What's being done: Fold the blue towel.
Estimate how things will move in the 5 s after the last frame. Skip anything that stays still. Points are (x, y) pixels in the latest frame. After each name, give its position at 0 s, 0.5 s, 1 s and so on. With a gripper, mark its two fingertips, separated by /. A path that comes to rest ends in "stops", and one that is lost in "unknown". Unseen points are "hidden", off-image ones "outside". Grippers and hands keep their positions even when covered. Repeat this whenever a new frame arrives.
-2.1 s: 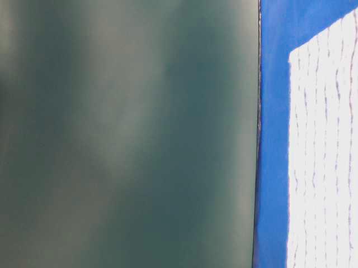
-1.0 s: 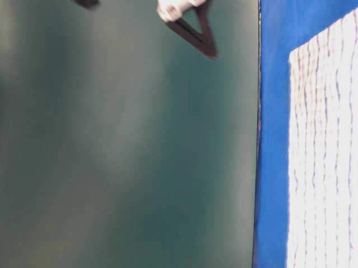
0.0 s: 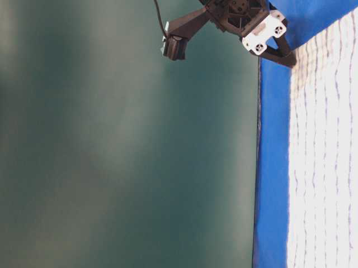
white towel with blue stripes: (324, 150) (324, 150) (320, 148) (314, 148) (322, 144) (343, 137) stops
robot's right gripper: (291, 68)/(283, 57) (292, 67)/(287, 60) (273, 68)/(268, 61) (245, 65)/(241, 60) (281, 30)/(272, 34) (313, 1)/(302, 11) outside/(305, 14) (295, 27)/(278, 30) (321, 33)/(301, 30) (343, 34)/(320, 30) (336, 33)/(327, 32)

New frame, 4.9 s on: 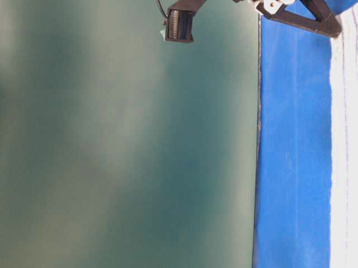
white towel with blue stripes: (345, 138) (340, 128) (272, 140) (254, 142) (259, 166) (265, 148) (277, 87) (289, 34) (295, 54) (300, 92) (317, 117)
robot's left gripper: outside outside outside outside outside (194, 145)/(194, 146) (208, 28)/(208, 26) outside (335, 88)/(337, 87) (336, 112)/(338, 111) (295, 162)/(309, 163)
robot's right gripper: (336, 33)/(327, 32) (308, 39)/(301, 38) (204, 31)/(203, 31) (180, 33)/(180, 33) (170, 77)/(169, 72) (160, 110)/(158, 103) (164, 98)/(162, 91) (184, 67)/(181, 61) (215, 117)/(211, 111) (216, 130)/(212, 123) (188, 131)/(180, 115)

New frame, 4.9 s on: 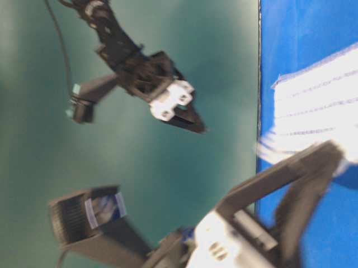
white towel with blue stripes: (316, 116) (319, 118) (319, 118) (319, 118) (319, 118) (319, 118) (318, 118) (315, 120) (306, 122) (302, 122) (307, 122)
robot's left gripper: (317, 142)/(337, 138) (188, 210)/(185, 224) (123, 250)/(114, 266) (140, 237)/(135, 244) (208, 181)/(214, 163) (257, 168)/(269, 145) (270, 164)/(280, 147) (274, 150)/(275, 148) (250, 148)/(251, 146) (235, 148)/(237, 147) (259, 163)/(262, 162)
robot's right gripper: (204, 136)/(194, 119) (147, 98)/(143, 87) (118, 23)/(123, 32) (137, 37)/(140, 41) (211, 85)/(204, 70) (265, 94)/(254, 76) (280, 92)/(272, 80) (278, 90)/(273, 83) (252, 94)/(249, 86) (234, 93)/(231, 86) (265, 75)/(259, 74)

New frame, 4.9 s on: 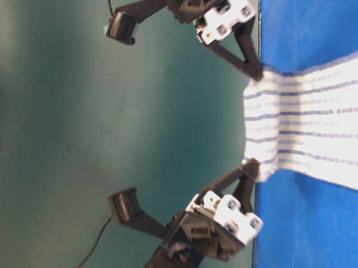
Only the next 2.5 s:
white towel with blue stripes: (304, 122) (320, 121) (330, 120) stops
robot's left gripper: (250, 161)/(253, 160) (299, 174)/(303, 174) (314, 174)/(319, 176) (314, 173)/(333, 179) (258, 185)/(289, 201) (113, 255)/outside
robot's right gripper: (258, 77)/(253, 74) (296, 66)/(287, 68) (314, 59)/(303, 63) (328, 59)/(304, 67) (259, 52)/(242, 67) outside

